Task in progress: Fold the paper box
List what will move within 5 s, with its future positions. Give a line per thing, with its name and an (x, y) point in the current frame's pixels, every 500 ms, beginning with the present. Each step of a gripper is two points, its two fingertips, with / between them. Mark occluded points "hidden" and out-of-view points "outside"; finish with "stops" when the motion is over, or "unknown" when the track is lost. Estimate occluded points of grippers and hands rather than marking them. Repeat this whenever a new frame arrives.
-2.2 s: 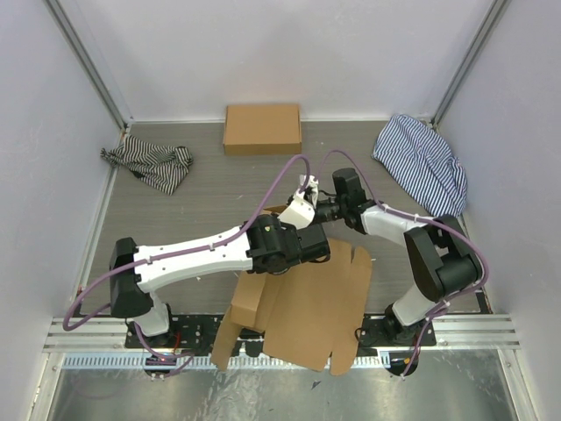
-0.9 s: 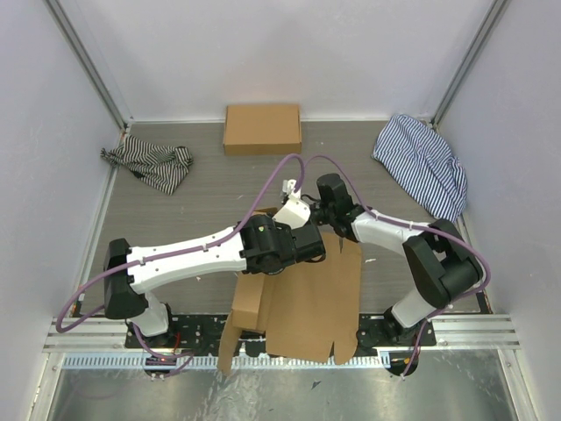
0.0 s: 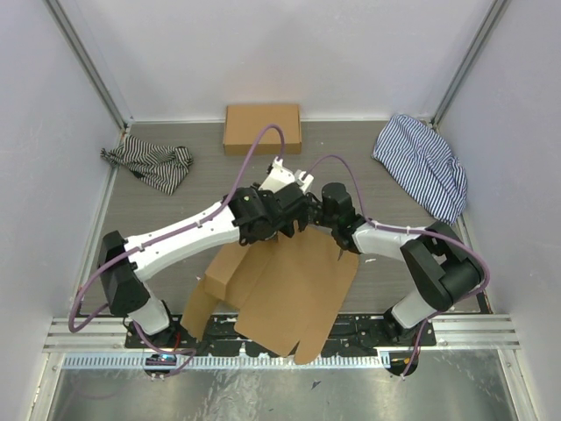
foldable brown cardboard box: (275, 283) (268, 284) (261, 284) (254, 285) stops
robot's right gripper: (271, 222)/(281, 208) (267, 225)/(275, 209) (266, 236)/(270, 215) (272, 239)/(273, 215) (279, 227)/(276, 205) (299, 230)/(290, 209) (299, 210)/(292, 189) (285, 211)/(276, 192) (279, 230)/(268, 212) (274, 235)/(263, 216) (269, 232)/(258, 214)

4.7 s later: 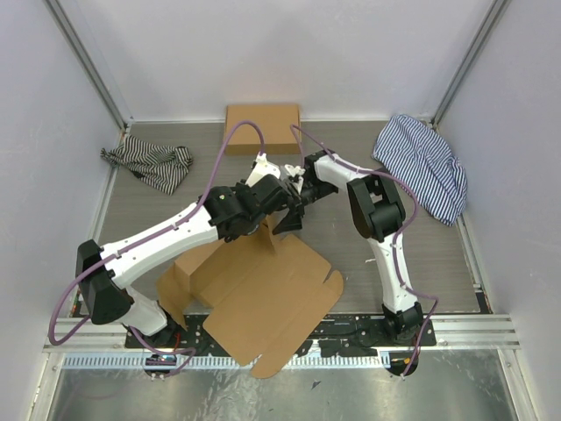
foldable brown cardboard box: (252, 286) (250, 287) (250, 287) (268, 275) (291, 259) (293, 251) (286, 248) stops
robot's left gripper: (239, 210)/(246, 213) (238, 210)/(246, 213) (238, 210)/(246, 212) (236, 207)/(244, 210) (216, 194)/(226, 195) (221, 192)/(232, 194) (213, 192)/(224, 194) (215, 180)/(228, 183) (199, 185)/(221, 186) (188, 176)/(204, 171) (178, 189)/(188, 184)
robot's right gripper: (272, 232)/(261, 215) (264, 227)/(257, 216) (262, 225)/(257, 218) (264, 224)/(260, 218) (301, 190)/(300, 186) (306, 190)/(302, 178) (318, 167)/(315, 149) (303, 88)/(309, 39) (331, 45)/(348, 44) (324, 91)/(350, 97) (334, 79)/(363, 79)

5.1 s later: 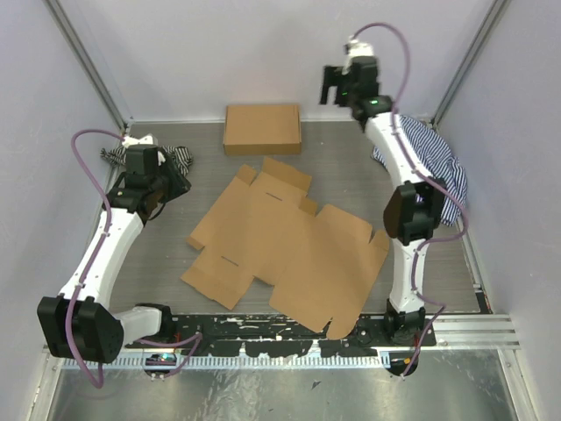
foldable brown cardboard box: (286, 248) (286, 248) (286, 248) (286, 248) (279, 249) (268, 250) (270, 245) (271, 239) (272, 236) (272, 241) (272, 244)
robot's left gripper: (178, 188)/(188, 183) (181, 190)/(190, 186) (186, 195)/(194, 192) (187, 199)/(195, 196) (187, 199)/(195, 196) (190, 196)/(198, 193) (193, 159)/(205, 155) (213, 147)/(227, 150) (230, 153)/(244, 163) (231, 153)/(247, 164) (246, 155)/(259, 171)
robot's right gripper: (323, 92)/(352, 91) (312, 49)/(318, 47) (288, 156)/(305, 146) (282, 168)/(296, 157) (280, 178)/(289, 171) (291, 176)/(291, 175) (312, 164)/(313, 163) (335, 191)/(336, 190) (339, 197)/(340, 197) (335, 203)/(336, 203) (330, 207)/(331, 207)

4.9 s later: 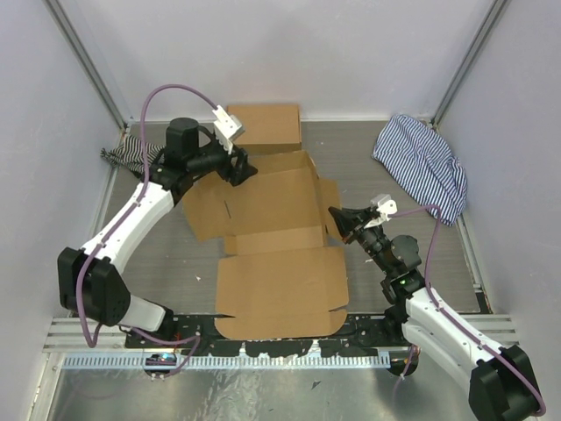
foldable brown cardboard box: (272, 244) (272, 246) (277, 248) (283, 250) (276, 262) (274, 267) (274, 267) (273, 268) (273, 268) (274, 264) (276, 261)
robot's left gripper: (243, 154)/(257, 169) (253, 162)/(260, 170) (260, 170)/(260, 170) (256, 185)/(256, 185) (261, 204)/(261, 204) (257, 213)/(257, 213) (255, 212)/(255, 212) (256, 214)/(256, 214) (253, 216)/(253, 216) stops
robot's right gripper: (330, 207)/(331, 206) (329, 209)/(329, 208) (327, 208)/(328, 207) (320, 204)/(329, 201) (340, 190)/(353, 187) (351, 185)/(359, 185) (340, 187)/(347, 184) (313, 208)/(319, 202) (302, 224)/(307, 216) (293, 224)/(297, 218) (286, 217)/(292, 209)

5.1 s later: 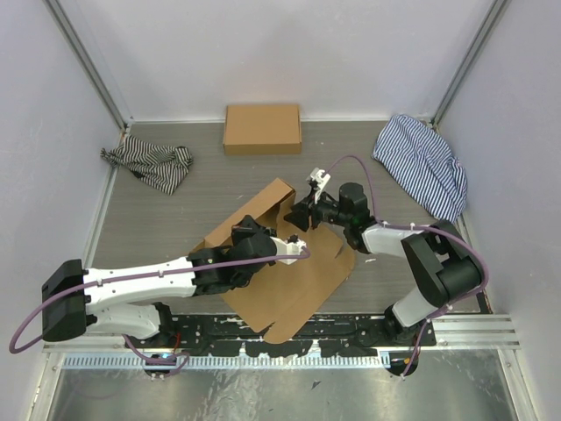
robot's left gripper: (250, 218)/(250, 218) (250, 218)/(250, 218) (250, 218)/(250, 218) (252, 218)/(252, 218) (256, 213)/(258, 216) (227, 206)/(232, 208) (221, 173)/(223, 174) (249, 183)/(251, 183) (253, 181)/(253, 181) (255, 184)/(255, 184) (252, 187)/(252, 187)
robot's right gripper: (285, 216)/(291, 207) (291, 210)/(295, 205) (286, 208)/(295, 199) (281, 197)/(283, 195) (286, 193)/(288, 192) (300, 195)/(302, 194) (310, 199)/(312, 198) (307, 200)/(309, 200) (302, 207)/(312, 205) (311, 208)/(312, 207) (309, 209)/(325, 208)

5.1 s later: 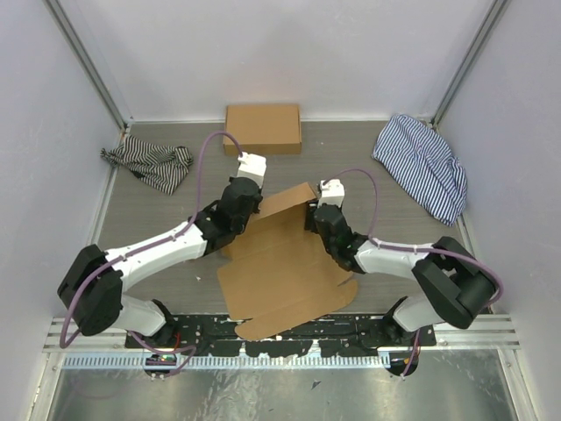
foldable brown cardboard box: (281, 260) (280, 260) (277, 258) (283, 250) (289, 240) (296, 237) (299, 244) (296, 251) stops
robot's left gripper: (252, 187)/(252, 187) (237, 190)/(241, 190) (186, 190)/(196, 189) (182, 208)/(192, 207) (183, 209)/(194, 208) (169, 187)/(182, 182) (201, 202)/(213, 200) (213, 191)/(223, 193) (225, 206)/(235, 211) (240, 217)/(250, 225) (243, 217)/(255, 225)
robot's right gripper: (309, 210)/(325, 208) (315, 207)/(332, 204) (308, 196)/(325, 191) (306, 212)/(321, 207) (316, 204)/(316, 204) (362, 202)/(363, 202) (349, 209)/(350, 209) (345, 212)/(346, 212) (343, 212)/(343, 212) stops

